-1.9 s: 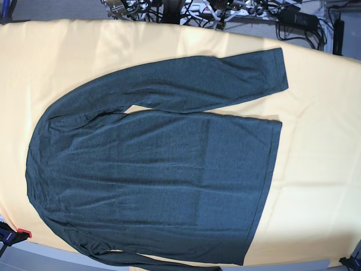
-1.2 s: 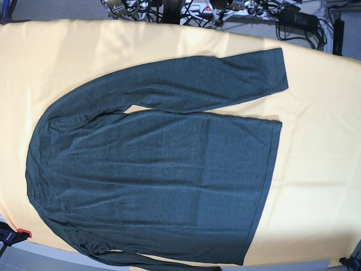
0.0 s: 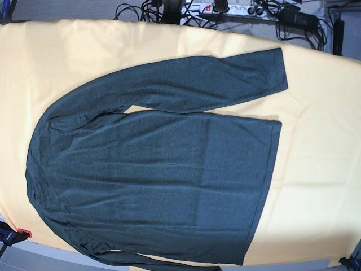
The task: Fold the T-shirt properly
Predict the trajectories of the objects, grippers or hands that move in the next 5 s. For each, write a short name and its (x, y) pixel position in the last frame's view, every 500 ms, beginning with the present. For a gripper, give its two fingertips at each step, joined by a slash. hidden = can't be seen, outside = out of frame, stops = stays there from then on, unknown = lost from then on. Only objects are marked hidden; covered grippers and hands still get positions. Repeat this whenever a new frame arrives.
robot's left gripper: outside (252, 4)/(252, 4) (264, 47)/(264, 47) (269, 64)/(264, 44) (286, 68)/(284, 49) (282, 63)/(281, 44) (277, 79)/(274, 60) (281, 73)/(280, 55) (279, 70)/(278, 60) (274, 65)/(274, 58) (271, 66)/(270, 48)
robot's right gripper: outside (63, 20)/(62, 21) (44, 58)/(43, 59) (44, 76)/(43, 76) (44, 75)/(43, 76) (44, 75)/(43, 75) (43, 72)/(42, 72) stops

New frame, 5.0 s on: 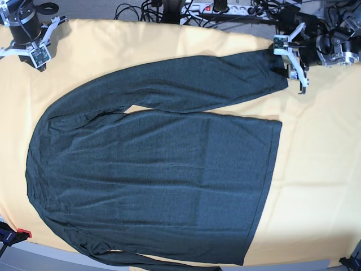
dark blue long-sleeved T-shirt: (155, 165) (154, 166) (154, 166) (154, 166) (153, 167) (153, 167) (151, 170) (148, 176) stops
robot's left gripper: (271, 66)/(270, 48) (269, 72)/(269, 68) (266, 74)/(266, 64) (266, 69)/(267, 54) (269, 73)/(269, 72) (264, 80)/(264, 79) (258, 102)/(258, 101) (265, 141)/(265, 140) (265, 145)/(264, 144) stops
robot's right gripper: (43, 72)/(42, 72) (43, 72)/(42, 72) (43, 69)/(42, 70) (43, 69)/(42, 70) (43, 69)/(42, 70) (43, 69)/(42, 70) (51, 69)/(50, 69) (49, 109)/(48, 110) (42, 138)/(28, 137) (38, 137)/(25, 132) (33, 136)/(32, 135)

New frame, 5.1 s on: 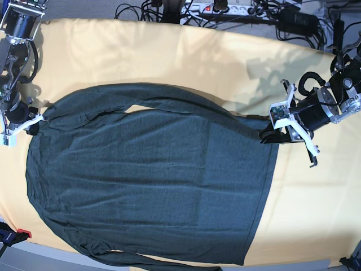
dark blue long-sleeved T-shirt: (148, 178) (148, 180) (149, 183) (150, 185) stops
robot's left gripper: (265, 145)/(264, 144) (270, 162)/(269, 161) (271, 180)/(271, 179) (279, 210)/(278, 209) (254, 229)/(254, 228) (243, 240)/(242, 239) (254, 247)/(245, 241) (253, 232)/(238, 217) (257, 219)/(245, 203) (260, 215)/(249, 200) (260, 216)/(248, 201)
robot's right gripper: (33, 137)/(32, 136) (33, 137)/(32, 137) (32, 136)/(31, 136) (33, 136)/(32, 136) (33, 135)/(32, 135) (33, 135)/(32, 135) (34, 136)/(33, 135) (35, 142)/(20, 145) (45, 131)/(33, 143) (51, 128)/(40, 142) (41, 129)/(30, 142)

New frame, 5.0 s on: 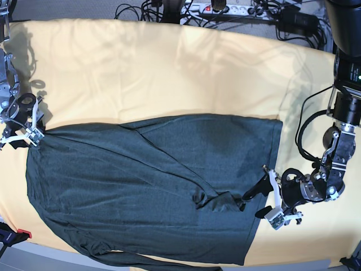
dark blue long-sleeved T-shirt: (151, 187) (151, 187) (151, 187) (151, 188) (150, 188) (150, 189) (149, 189) (148, 189) (145, 191) (141, 194) (141, 191)
robot's left gripper: (260, 216)/(248, 201) (259, 217)/(247, 201) (251, 219)/(239, 204) (243, 175)/(238, 152) (271, 145)/(267, 123) (264, 133)/(267, 114) (268, 147)/(269, 128) (261, 150)/(261, 132) (258, 157)/(258, 155) (254, 174)/(254, 172) (254, 165)/(254, 163)
robot's right gripper: (41, 129)/(30, 142) (51, 126)/(41, 138) (46, 139)/(45, 140) (44, 140)/(43, 141) (40, 139)/(39, 140) (38, 140)/(37, 141) (38, 140)/(37, 141) (38, 140)/(37, 141) (38, 140)/(37, 141) (33, 138)/(32, 139) (31, 139)/(30, 140)

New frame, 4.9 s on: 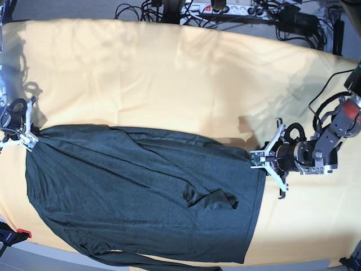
dark blue long-sleeved T-shirt: (141, 194) (142, 180) (143, 167) (145, 161) (147, 150) (149, 136) (148, 138) (146, 145) (144, 150) stops
robot's left gripper: (253, 166)/(253, 164) (261, 156)/(261, 155) (274, 115)/(274, 114) (279, 110)/(279, 108) (278, 86)/(278, 84) (286, 66)/(286, 64) (290, 75)/(290, 73) (283, 103)/(283, 101) (275, 125)/(275, 123) (273, 136)/(273, 134) (281, 164)/(276, 146)
robot's right gripper: (35, 137)/(34, 138) (23, 125)/(22, 127) (21, 106)/(21, 107) (26, 95)/(25, 97) (21, 84)/(21, 86) (24, 67)/(23, 69) (23, 76)/(22, 77) (28, 82)/(28, 84) (27, 97)/(26, 98) (29, 104)/(29, 106) (30, 116)/(22, 125)

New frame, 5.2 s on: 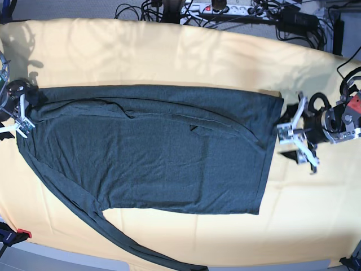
dark blue long-sleeved T-shirt: (145, 152) (145, 152) (145, 152) (144, 152) (143, 153) (142, 153) (142, 153) (141, 154) (146, 147) (152, 132) (152, 120)
robot's left gripper: (281, 159)/(276, 136) (280, 143)/(279, 119) (278, 142)/(276, 117) (278, 142)/(275, 117) (275, 123)/(274, 98) (276, 115)/(278, 93) (266, 119)/(267, 102) (267, 118)/(267, 117) (278, 112)/(279, 110) (291, 84)/(291, 82) (291, 81)/(291, 79)
robot's right gripper: (24, 125)/(13, 136) (41, 89)/(33, 104) (38, 91)/(30, 105) (30, 97)/(28, 99) (26, 99)/(25, 101) (24, 99)/(22, 101) (23, 99)/(22, 101) (23, 99)/(22, 101) (24, 88)/(23, 91) (29, 69)/(28, 71) (30, 48)/(29, 50)

